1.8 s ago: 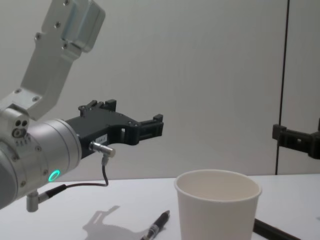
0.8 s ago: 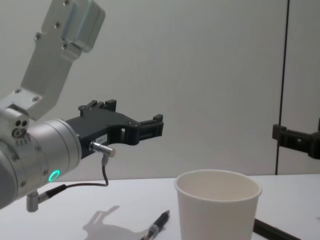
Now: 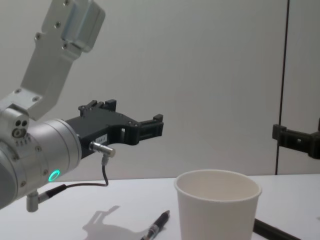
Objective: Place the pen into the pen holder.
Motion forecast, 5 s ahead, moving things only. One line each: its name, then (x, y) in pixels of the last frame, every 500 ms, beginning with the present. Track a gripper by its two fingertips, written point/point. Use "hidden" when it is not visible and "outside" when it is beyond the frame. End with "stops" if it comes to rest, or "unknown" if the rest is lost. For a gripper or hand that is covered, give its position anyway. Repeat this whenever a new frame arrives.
right gripper: (276, 131)/(319, 125) (276, 131)/(319, 125) (276, 131)/(319, 125) (267, 131)/(310, 124) (255, 139)/(296, 133) (236, 165)/(270, 160) (209, 190)/(238, 182) (205, 189)/(232, 181) (211, 201)/(238, 191) (218, 212)/(245, 202) (221, 219)/(246, 209)

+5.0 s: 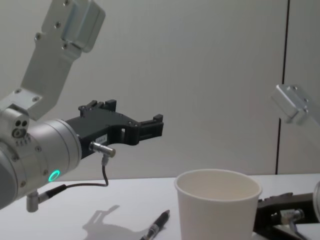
black marker with red ends: (260, 226) (260, 226) (260, 227) (260, 229) (260, 230) (260, 218) (252, 189) (239, 151) (230, 124) (199, 85) (162, 44)
right gripper: (221, 219)/(246, 209) (222, 220)/(245, 212) (224, 220)/(243, 212) (227, 219)/(242, 213) (230, 218)/(241, 214) (225, 203)/(237, 198) (217, 169)/(229, 165) (207, 127)/(219, 122) (197, 99)/(210, 94) (163, 55)/(178, 49) (123, 6)/(139, 0)

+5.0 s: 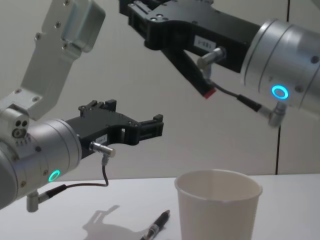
black marker with red ends: (162, 44) (163, 61) (165, 77) (167, 95) (173, 114) (182, 130) (186, 138) (188, 175) (191, 186) (194, 188) (194, 188)
white paper cup: (218, 212) (218, 212) (218, 212) (218, 212) (218, 212) (218, 212) (216, 212) (210, 211) (207, 210) stops
right gripper: (123, 6)/(139, 0) (125, 24)/(141, 17) (126, 41)/(142, 35) (128, 60)/(143, 53) (134, 80)/(149, 73) (142, 97)/(157, 90) (146, 106)/(160, 99) (143, 111)/(162, 100) (143, 104)/(175, 89) (144, 94)/(191, 74) (200, 46)/(249, 33)

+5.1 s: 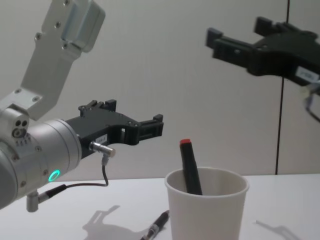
left gripper: (112, 105)/(159, 119) (112, 105)/(159, 119) (112, 105)/(159, 119) (112, 105)/(159, 119) (113, 114)/(160, 128) (115, 125)/(161, 139) (112, 163)/(158, 173) (107, 192)/(154, 203) (113, 207)/(159, 220) (119, 214)/(166, 230) (124, 217)/(169, 234)
right gripper: (212, 37)/(261, 25) (261, 61)/(310, 50) (305, 96)/(319, 86) outside outside outside outside outside outside outside outside

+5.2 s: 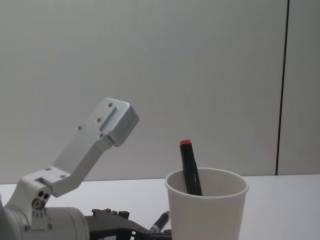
black ballpoint pen: (150, 233) (150, 234) (150, 234) (150, 234) (149, 234) (148, 234) (146, 234) (143, 234) (134, 209) (119, 163) (106, 95)
left gripper: (125, 217)/(170, 235) (134, 220)/(168, 234) (136, 221)/(165, 233) (137, 222)/(163, 232) (139, 223)/(160, 232) (141, 223)/(157, 232) (142, 224)/(154, 231) (142, 225)/(152, 231) (133, 200)/(143, 205) (119, 152)/(129, 157) (106, 83)/(117, 87)

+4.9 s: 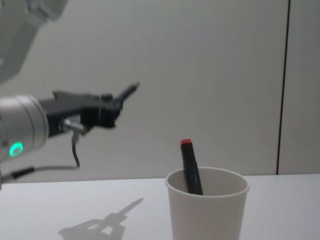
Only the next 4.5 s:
black ballpoint pen: (108, 110) (96, 32) (95, 9) (107, 11) (129, 48) (135, 49) (141, 50) (144, 37) (145, 31) (146, 30)
left gripper: (109, 98)/(119, 103) (97, 20)/(109, 23) (97, 6)/(109, 7) (108, 0)/(120, 2) (127, 36)/(139, 41) (132, 37)/(145, 42) (138, 38)/(150, 43) (141, 25)/(154, 30) (143, 18)/(156, 22) (143, 17)/(156, 21)
right gripper: outside outside (281, 47)/(315, 51) (272, 59)/(306, 63) (252, 63)/(286, 75) (235, 48)/(267, 73) (219, 33)/(249, 71) (196, 9)/(213, 51) (183, 0)/(194, 21) (177, 0)/(188, 13)

